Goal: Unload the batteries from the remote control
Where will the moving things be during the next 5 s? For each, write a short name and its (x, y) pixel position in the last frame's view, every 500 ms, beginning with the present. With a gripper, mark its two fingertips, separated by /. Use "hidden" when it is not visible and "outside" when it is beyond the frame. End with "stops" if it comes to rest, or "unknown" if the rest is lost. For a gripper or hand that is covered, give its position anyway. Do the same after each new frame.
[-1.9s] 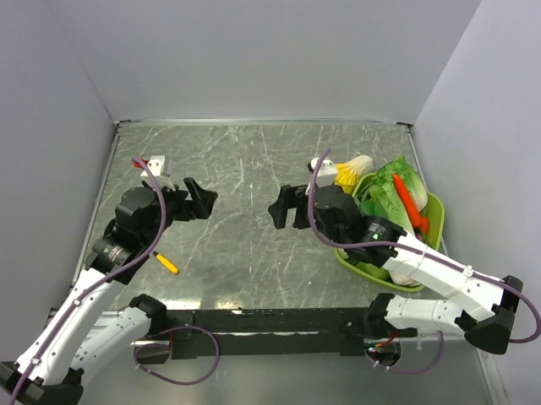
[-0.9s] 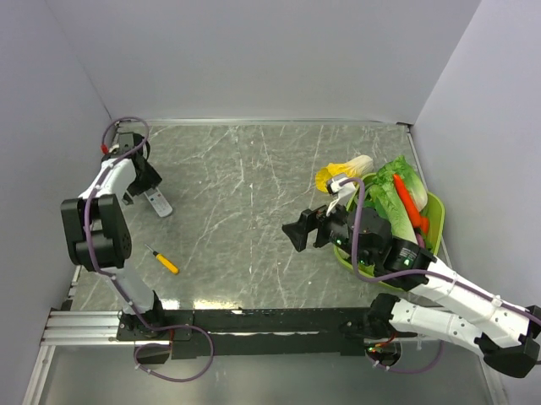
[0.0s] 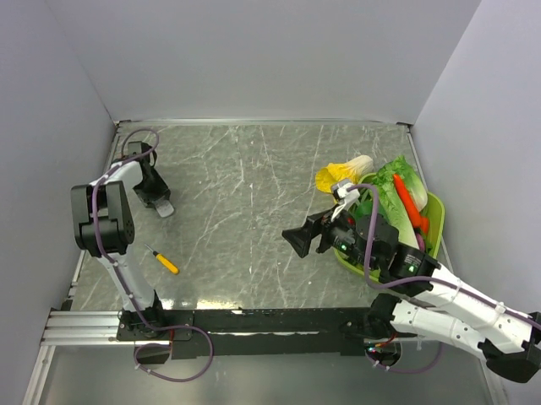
white remote control: (160, 202) (226, 214) (256, 223) (263, 225) (272, 227) (280, 240) (276, 241) (276, 241) (276, 242) (276, 246) (274, 253)
small white battery cover: hidden hidden hidden hidden hidden (276, 251) (270, 251) (270, 251) (269, 252) (269, 255) (268, 261)
robot's left gripper: (158, 206)/(167, 200) (229, 207)/(232, 201) (258, 235)/(257, 231) (265, 234)/(264, 231) (261, 230)/(266, 225) (249, 234)/(261, 231) (259, 253)/(270, 251) (257, 254)/(268, 253) (261, 255)/(269, 254) (266, 256)/(267, 256) (265, 261)/(266, 261)
robot's right gripper: (283, 231)/(306, 218) (276, 223)/(299, 217) (267, 206)/(281, 207) (257, 212)/(263, 212) (269, 207)/(277, 208) (279, 224)/(290, 229) (275, 225)/(285, 234) (274, 227)/(284, 236) (274, 227)/(284, 236) (274, 231)/(285, 240) (284, 231)/(306, 238)

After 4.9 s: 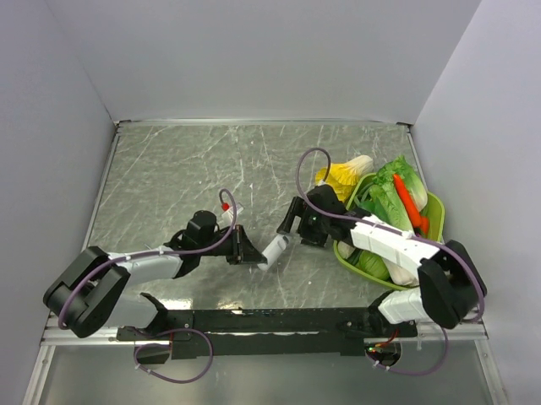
white remote control: (274, 252) (276, 255) (276, 257) (276, 260) (277, 264) (277, 264) (277, 264) (277, 264) (277, 264) hidden hidden
small white battery cover: (268, 260) (269, 263) (270, 265) (270, 268) (270, 272) (270, 272) (270, 272) (270, 272) (270, 272) hidden hidden
robot's left gripper: (265, 260)/(266, 260) (264, 265)/(265, 265) (263, 267)/(268, 264) (264, 268)/(266, 266) (263, 266)/(268, 262) (241, 254)/(252, 248) (242, 273)/(248, 269) (244, 276)/(250, 271) (238, 269)/(248, 261) (213, 258)/(224, 240) (213, 260)/(223, 243)
robot's right gripper: (279, 231)/(301, 241) (285, 238)/(304, 239) (281, 252)/(297, 252) (278, 251)/(291, 252) (279, 251)/(293, 252) (271, 245)/(291, 240) (269, 268)/(281, 259) (267, 265)/(284, 253) (267, 258)/(281, 239) (272, 271)/(268, 247) (274, 275)/(266, 254)

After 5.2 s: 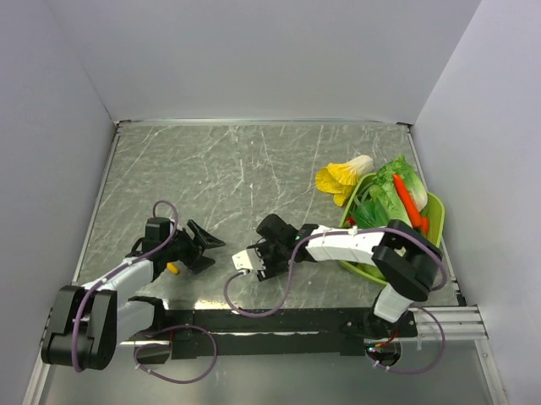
robot's left gripper: (214, 260)/(224, 243) (215, 258)/(223, 244) (228, 260)/(234, 251) (239, 257)/(243, 252) (242, 261)/(246, 256) (247, 259)/(248, 257) (247, 259)/(248, 257) (249, 260)/(250, 259) stops
robot's right gripper: (268, 272)/(263, 257) (266, 270)/(261, 257) (259, 267)/(256, 253) (256, 267)/(254, 253) (254, 266)/(252, 251) (255, 268)/(253, 254) (255, 272)/(252, 253) (256, 271)/(258, 248) (261, 251)/(273, 239) (263, 254)/(275, 251) (262, 260)/(274, 260)

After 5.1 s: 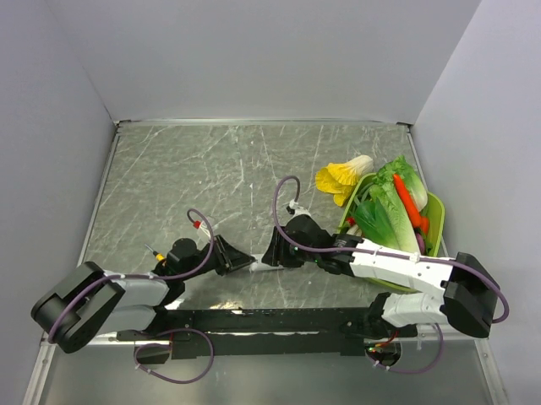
robot's left gripper: (253, 260)/(254, 258) (248, 252)/(249, 251) (246, 255)/(248, 253) (245, 253)/(247, 251) (245, 254)/(247, 252) (245, 252)/(246, 250) (246, 253)/(247, 251) (246, 252)/(246, 252) (236, 262)/(241, 258) stops
robot's right gripper: (263, 260)/(274, 261) (259, 256)/(271, 257) (251, 251)/(263, 251) (253, 252)/(262, 252) (252, 251)/(262, 251) (251, 250)/(260, 250) (252, 251)/(259, 251) (253, 254)/(261, 254) (254, 248)/(263, 247) stops

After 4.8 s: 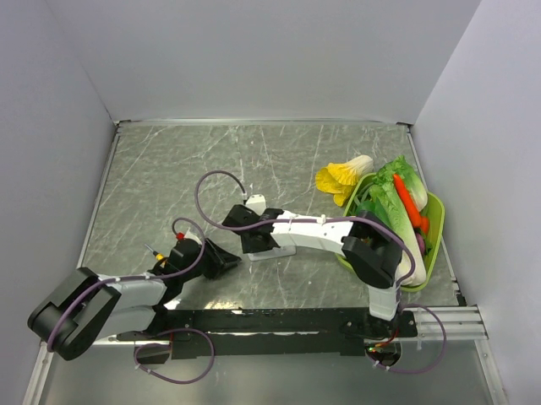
robot's right gripper: (250, 248)/(261, 246) (251, 248)/(261, 247) (252, 250)/(262, 248) (252, 249)/(261, 247) (254, 248)/(258, 247) (255, 248)/(256, 248) (255, 248)/(255, 248) (254, 250)/(254, 250) (255, 251)/(255, 251) (262, 249)/(262, 249) (267, 237)/(267, 237)

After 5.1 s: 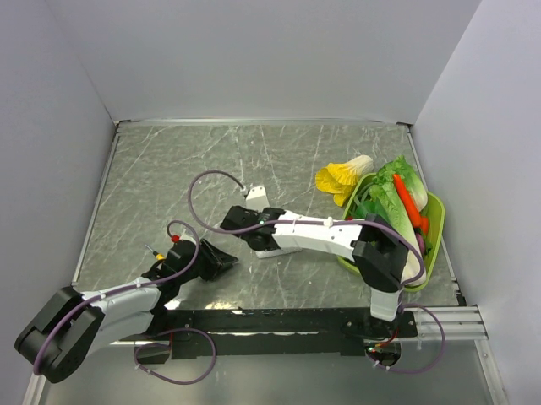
yellow-handled screwdriver: (163, 260) (163, 260) (163, 260) hidden (163, 260) (164, 258) (178, 253) (198, 248) (206, 246) (206, 248) (204, 251)
robot's left gripper: (231, 265)/(236, 258) (230, 265)/(237, 256) (212, 263)/(222, 246) (162, 263)/(170, 236) (140, 259)/(146, 239) (152, 257)/(157, 243) (163, 249)/(163, 249) (193, 240)/(193, 240) (202, 238)/(202, 238) (205, 240)/(205, 239) (207, 243)/(207, 243)
robot's right gripper: (269, 232)/(269, 232) (285, 208)/(285, 208) (272, 225)/(289, 222) (266, 238)/(291, 232) (267, 234)/(292, 227) (266, 236)/(290, 228) (262, 245)/(283, 234) (233, 257)/(246, 243) (210, 266)/(221, 248) (206, 262)/(217, 246) (209, 258)/(217, 247)

